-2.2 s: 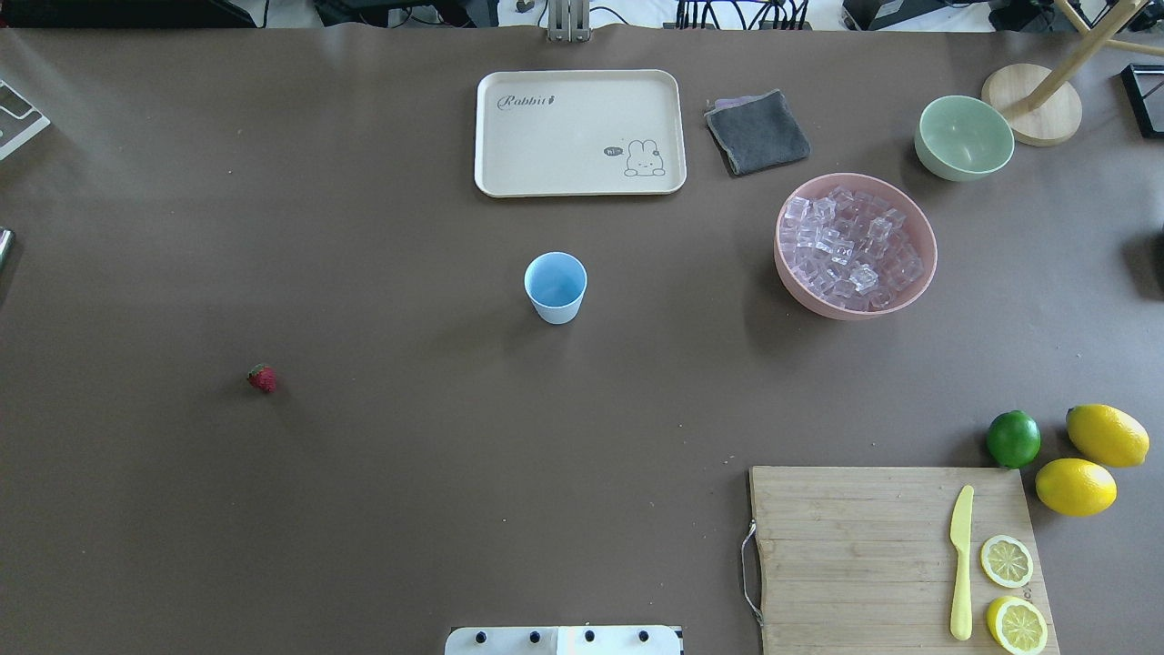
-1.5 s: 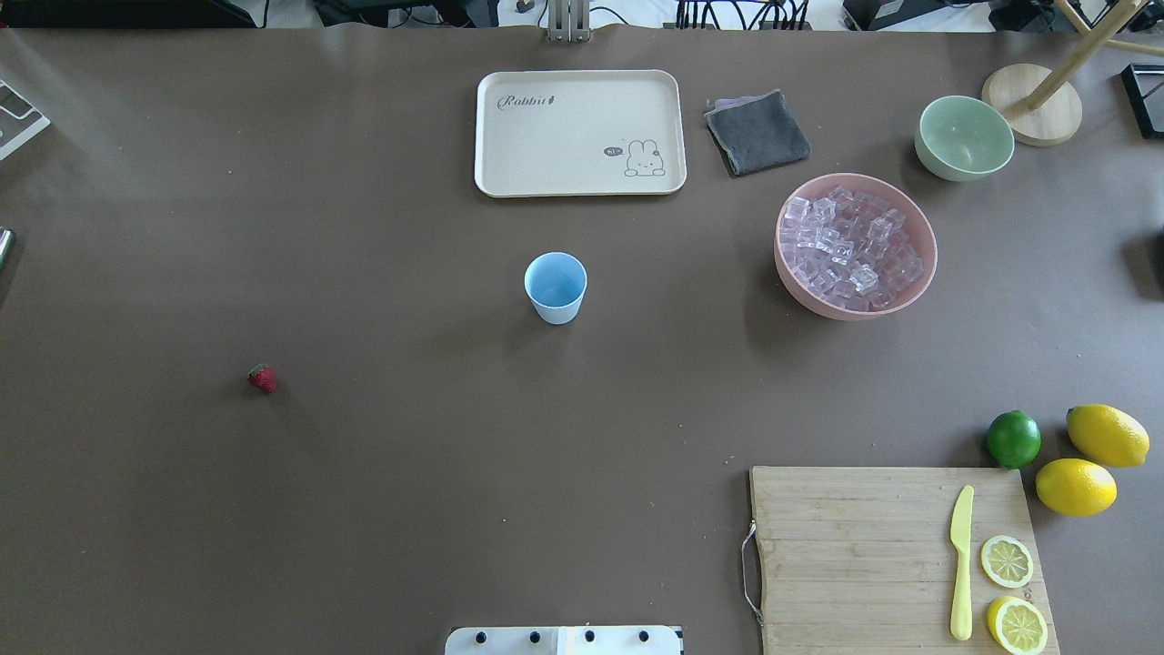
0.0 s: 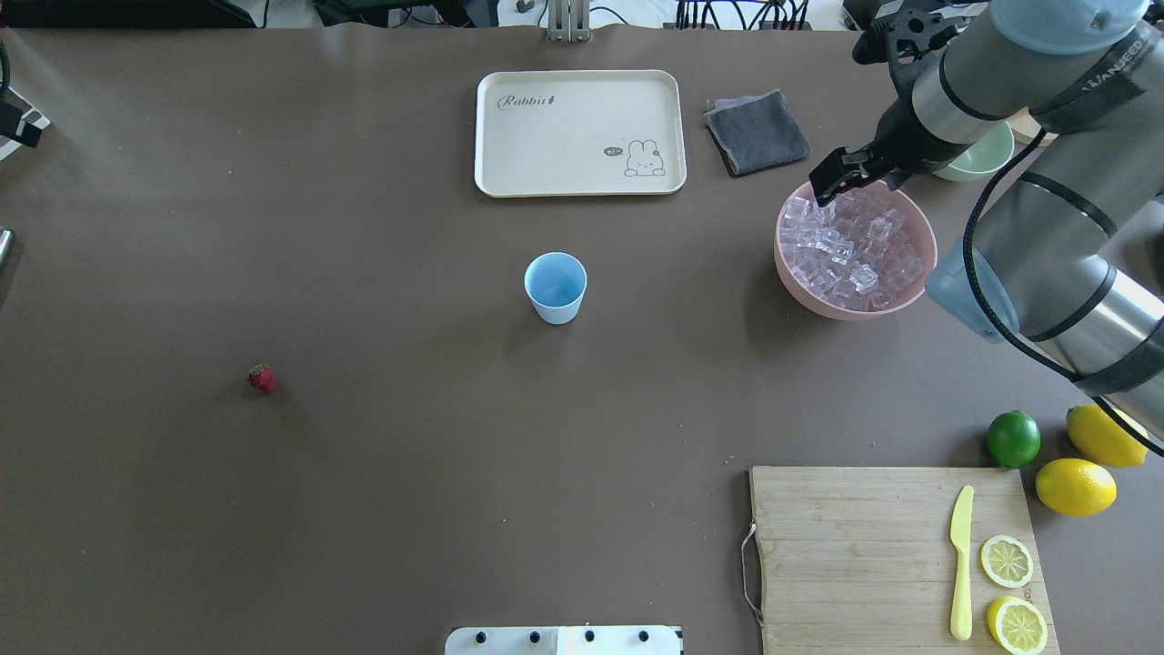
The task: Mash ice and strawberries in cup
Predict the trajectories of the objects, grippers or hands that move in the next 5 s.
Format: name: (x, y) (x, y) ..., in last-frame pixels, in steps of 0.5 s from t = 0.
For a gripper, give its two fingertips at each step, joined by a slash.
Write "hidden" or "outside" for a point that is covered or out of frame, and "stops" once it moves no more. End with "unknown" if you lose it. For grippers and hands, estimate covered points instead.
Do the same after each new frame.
clear ice cube: (862, 278) (862, 278) (862, 278) (862, 278) (862, 278) (863, 279) (866, 265) (836, 217) (711, 198) (587, 179) (555, 209)
robot's left gripper: outside/(46, 152) outside/(59, 174) (2, 159)/(66, 174) (0, 159)/(65, 174) outside/(63, 176) (0, 160)/(64, 176) (0, 159)/(64, 175) outside/(62, 178) outside/(57, 184) outside/(59, 184) (6, 170)/(69, 188)
robot's right gripper: (821, 210)/(884, 195) (839, 229)/(899, 212) (822, 256)/(878, 236) (826, 278)/(879, 257) (833, 283)/(882, 265) (850, 285)/(874, 277) (859, 277)/(875, 271) (837, 208)/(855, 204) (701, 174)/(722, 170) (552, 175)/(573, 173) (533, 225)/(552, 223)

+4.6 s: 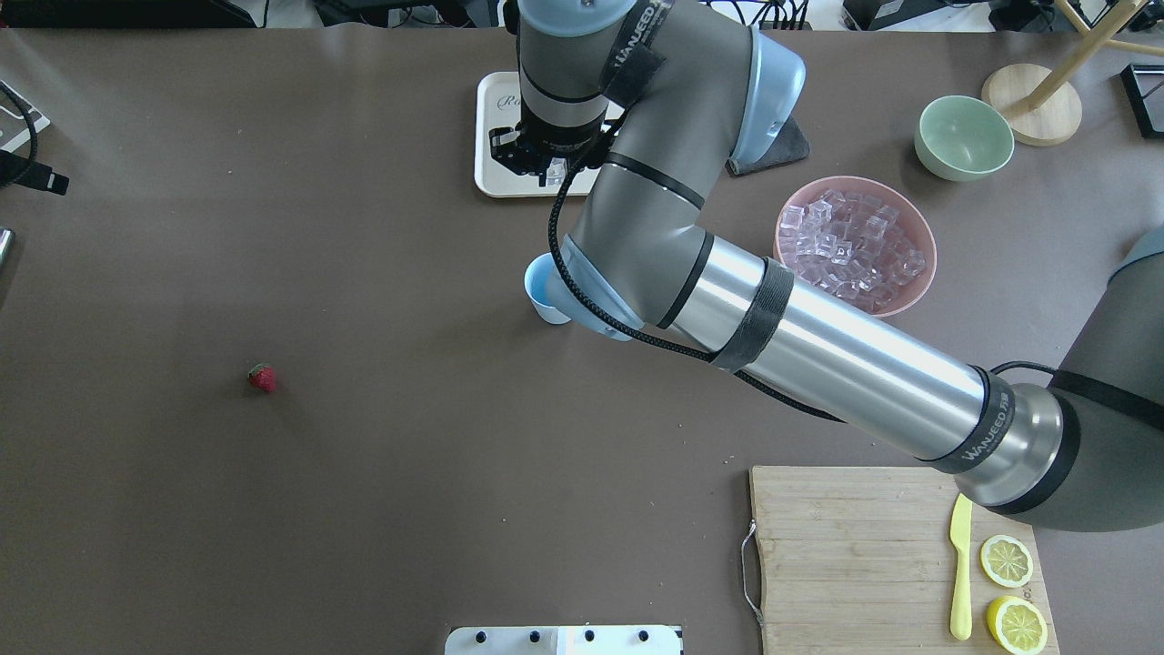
clear ice cube: (555, 175) (555, 221) (555, 263) (555, 273) (555, 283) (555, 297) stops
robot's right gripper: (536, 187)/(557, 186) (535, 239)/(554, 236) (543, 259)/(562, 257) (550, 273)/(569, 271) (543, 276)/(565, 273) (536, 247)/(584, 243) (668, 163)/(711, 158) (767, 173)/(801, 152) (782, 202)/(812, 180) (781, 215)/(811, 192) (783, 228)/(812, 205)

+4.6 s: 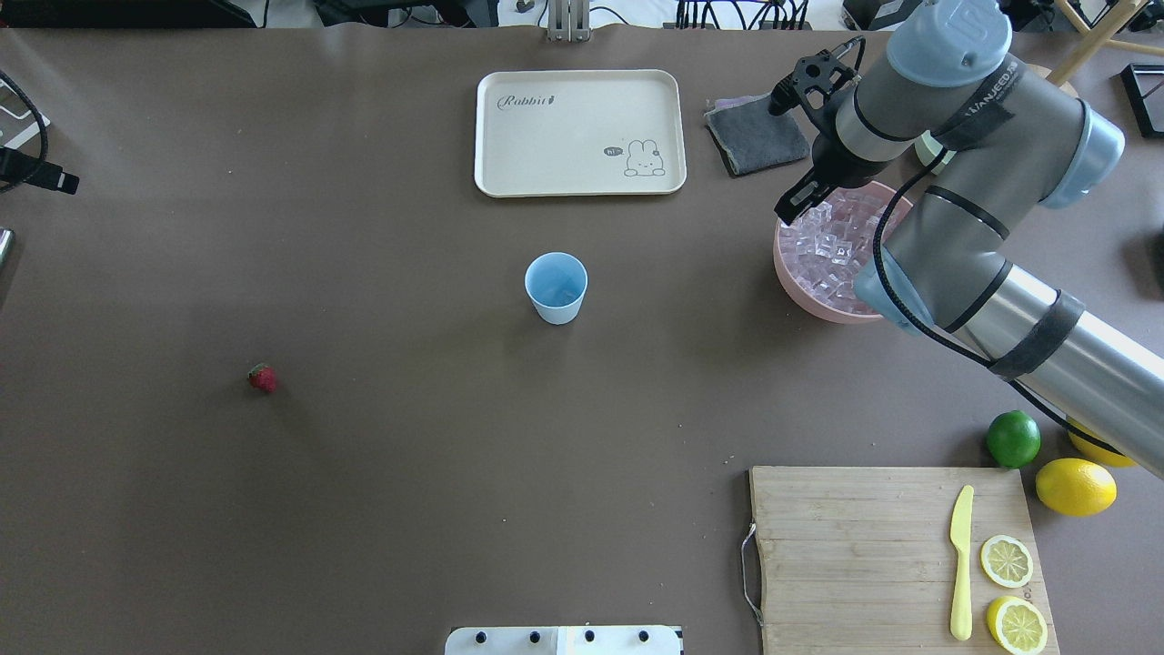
clear ice cube: (793, 231) (792, 229) (792, 227) (791, 225) (789, 203) (735, 189) (588, 197) (530, 230) (550, 255) (557, 275) (555, 288)
robot's right gripper: (781, 219)/(810, 196) (782, 232)/(810, 208) (779, 236)/(803, 217) (788, 229)/(799, 219) (812, 207)/(824, 198) (723, 198)/(739, 191) (564, 201)/(582, 198) (520, 237)/(538, 234) (551, 257)/(568, 254) (551, 271)/(568, 268) (549, 280)/(566, 276)

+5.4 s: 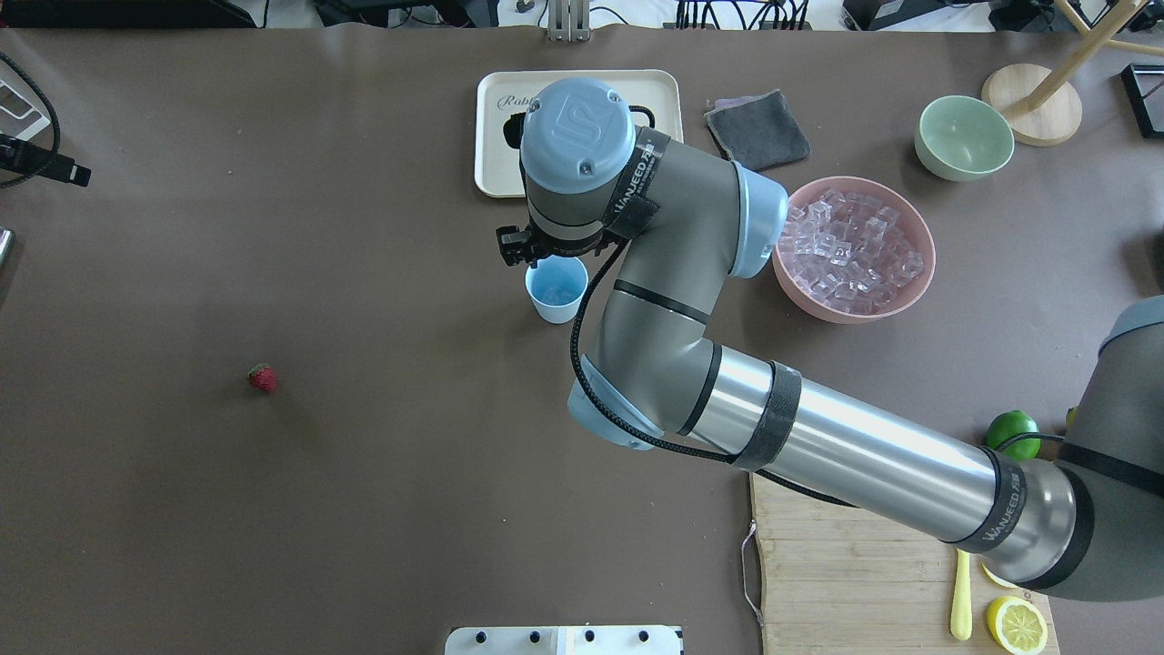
clear ice cube: (844, 269) hidden (844, 269) (844, 269) (844, 269) (844, 269) (844, 269) (845, 269) (845, 268) (847, 262) (853, 242)
robot's right gripper: (538, 257)/(591, 247) (654, 185)/(714, 179) (774, 224)/(819, 201) (838, 240)/(869, 203) (828, 264)/(859, 222) (827, 270)/(854, 223) (826, 267)/(848, 228) (832, 266)/(852, 230) (831, 266)/(850, 231) (834, 256)/(843, 240) (842, 239)/(852, 224)

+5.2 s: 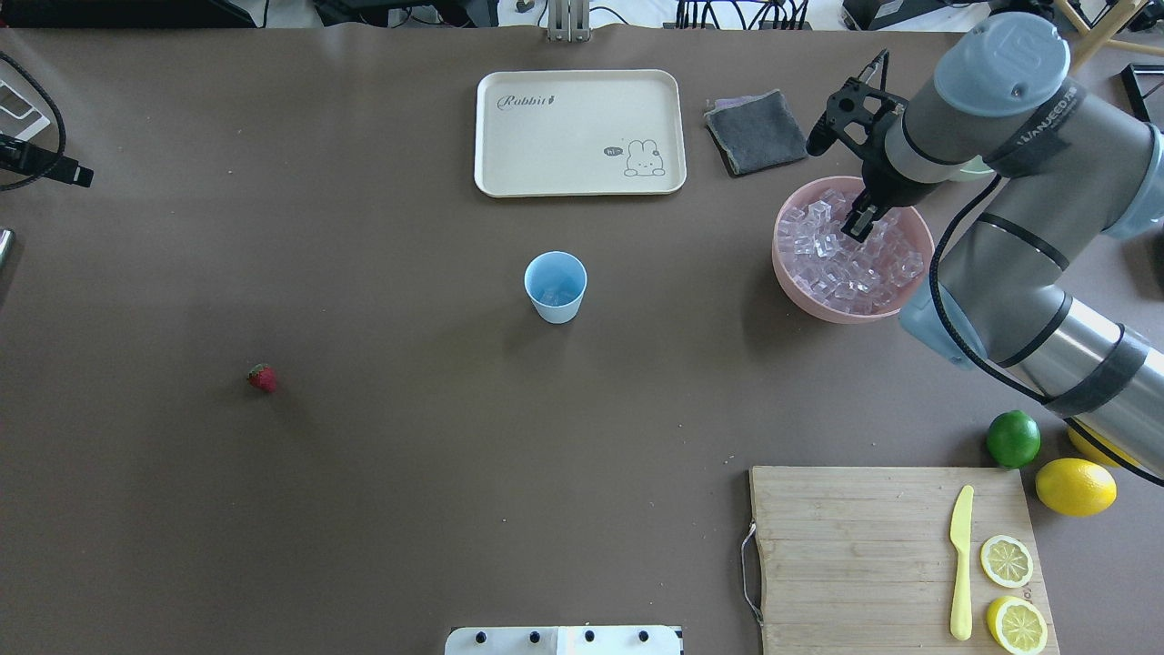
clear ice cube: (855, 235) (725, 223) (594, 211) (560, 238) (557, 262) (556, 279) (554, 292) stops
robot's left gripper: (24, 159)/(87, 178) (25, 159)/(87, 178) (43, 159)/(105, 177) (56, 160)/(117, 177) (57, 158)/(118, 176) (59, 154)/(120, 171) (115, 182)/(178, 193) (250, 317)/(314, 327) (222, 370)/(286, 382) (220, 374)/(284, 385) (233, 373)/(288, 382)
robot's right gripper: (836, 223)/(847, 208) (697, 190)/(716, 181) (566, 207)/(587, 202) (547, 239)/(567, 234) (543, 259)/(563, 254) (537, 269)/(570, 259) (569, 207)/(636, 190) (764, 134)/(828, 111) (822, 127)/(886, 101) (828, 132)/(891, 106) (833, 143)/(895, 117)

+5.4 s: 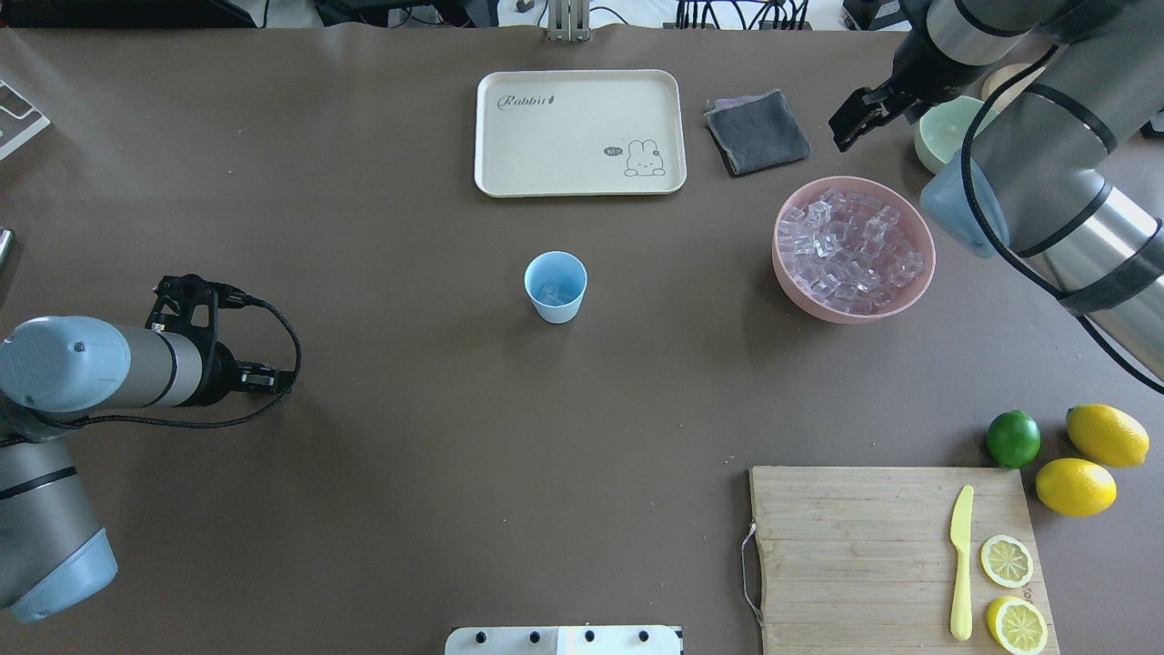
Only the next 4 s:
red strawberry: (262, 378) hidden hidden hidden (540, 220) (548, 240) (556, 260) (558, 274) (557, 284)
robot's left gripper: (247, 372)/(286, 379) (257, 373)/(281, 377) (289, 319)/(315, 322) (450, 240)/(477, 241) (534, 215)/(561, 215) (552, 246)/(578, 246) (543, 258)/(569, 257) (533, 259)/(570, 259) (470, 253)/(537, 254)
robot's right gripper: (838, 148)/(900, 122) (841, 151)/(904, 126) (841, 152)/(904, 127) (843, 156)/(906, 130) (850, 162)/(913, 137) (867, 176)/(929, 150) (878, 181)/(940, 155) (876, 179)/(938, 152) (922, 156)/(981, 128)

